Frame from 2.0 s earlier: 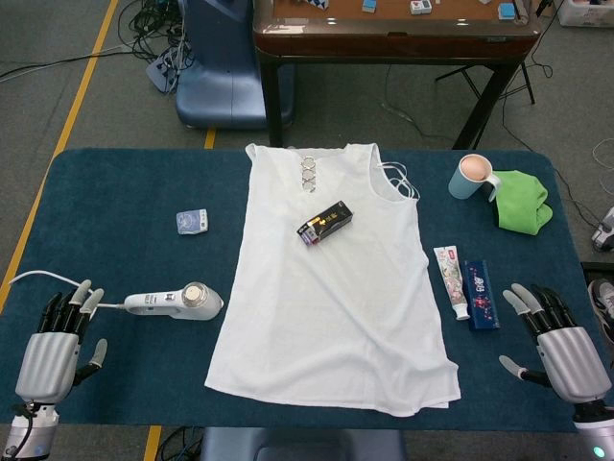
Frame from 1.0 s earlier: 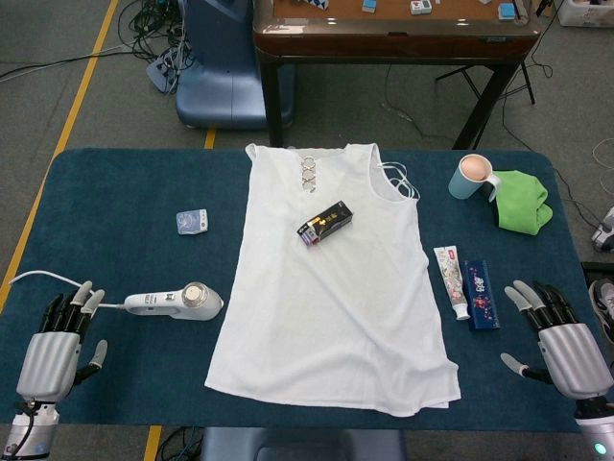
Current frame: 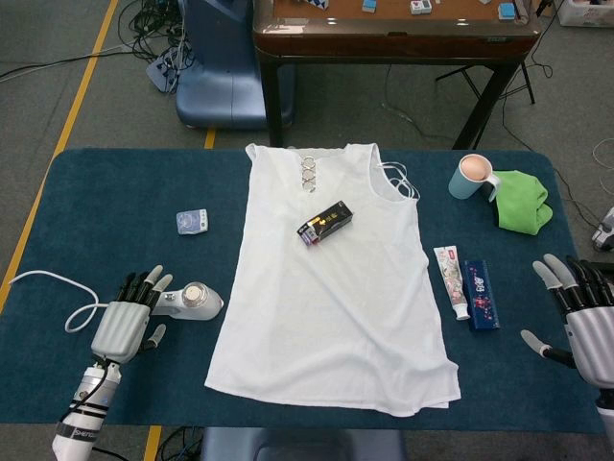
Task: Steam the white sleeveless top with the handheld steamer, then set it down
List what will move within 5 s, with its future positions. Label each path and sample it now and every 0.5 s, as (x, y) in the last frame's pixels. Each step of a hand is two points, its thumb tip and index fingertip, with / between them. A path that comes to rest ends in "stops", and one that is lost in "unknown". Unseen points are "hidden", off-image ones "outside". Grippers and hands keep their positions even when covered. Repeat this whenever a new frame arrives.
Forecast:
white handheld steamer: (178, 303) (178, 303) (178, 303) (180, 296) (184, 292) (186, 293) (185, 293) (187, 288) (214, 290) (256, 295) (274, 291)
left robot hand: (162, 326)/(170, 277) (169, 316)/(177, 267) (167, 310)/(176, 256) (171, 302)/(178, 266) (175, 298)/(179, 273) (177, 296)/(179, 277) (175, 295)/(178, 277) (175, 291)/(177, 273) (200, 291)/(202, 273) (241, 294)/(244, 274) (261, 291)/(264, 271)
right robot hand: (522, 332)/(534, 263) (526, 335)/(539, 266) (527, 335)/(539, 266) (526, 335)/(538, 266) (527, 336)/(541, 267) (527, 338)/(540, 268) (522, 340)/(532, 270) (507, 346)/(509, 277) (476, 350)/(461, 299) (441, 355)/(412, 322) (423, 358)/(396, 328)

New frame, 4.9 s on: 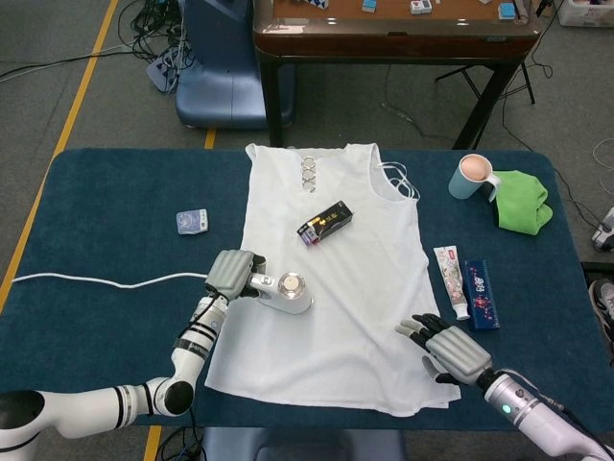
white handheld steamer: (272, 290) (278, 294) (282, 295) (286, 292) (280, 302) (277, 302) (276, 289) (277, 299) (278, 298) (266, 276) (271, 282)
left robot hand: (259, 290)/(262, 270) (267, 293)/(271, 275) (271, 294)/(274, 276) (273, 293)/(277, 274) (268, 301)/(272, 283) (266, 301)/(271, 283) (265, 289)/(269, 271) (266, 298)/(271, 281) (267, 295)/(272, 279) (255, 274)/(259, 258) (261, 281)/(265, 264)
right robot hand: (424, 358)/(396, 328) (421, 358)/(395, 328) (419, 376)/(396, 330) (420, 380)/(397, 333) (422, 385)/(398, 334) stops

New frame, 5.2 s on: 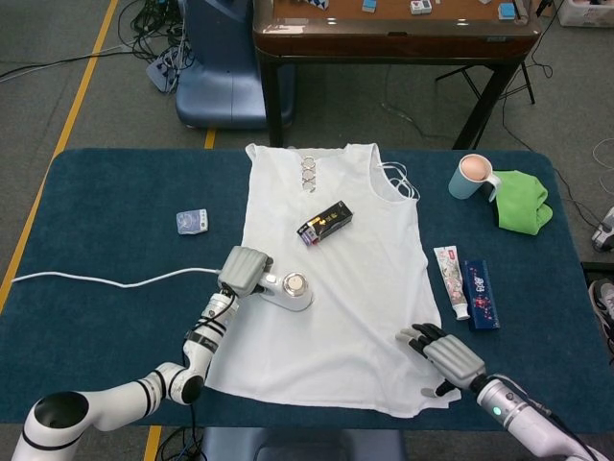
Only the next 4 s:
white handheld steamer: (274, 287) (284, 295) (257, 284) (235, 277) (195, 276) (180, 280) (176, 285) (171, 288) (170, 289)
left robot hand: (265, 286)/(270, 270) (273, 294)/(278, 278) (246, 284)/(251, 267) (223, 279)/(227, 263) (183, 280)/(185, 263) (168, 284)/(171, 266) (161, 290)/(166, 261) (149, 297)/(156, 244) (128, 301)/(121, 238)
right robot hand: (422, 391)/(397, 336) (422, 392)/(397, 336) (420, 392)/(394, 336) (419, 392)/(393, 336) (416, 388)/(389, 332) (414, 384)/(388, 326) (417, 378)/(391, 320) (420, 371)/(395, 312) (441, 354)/(423, 292)

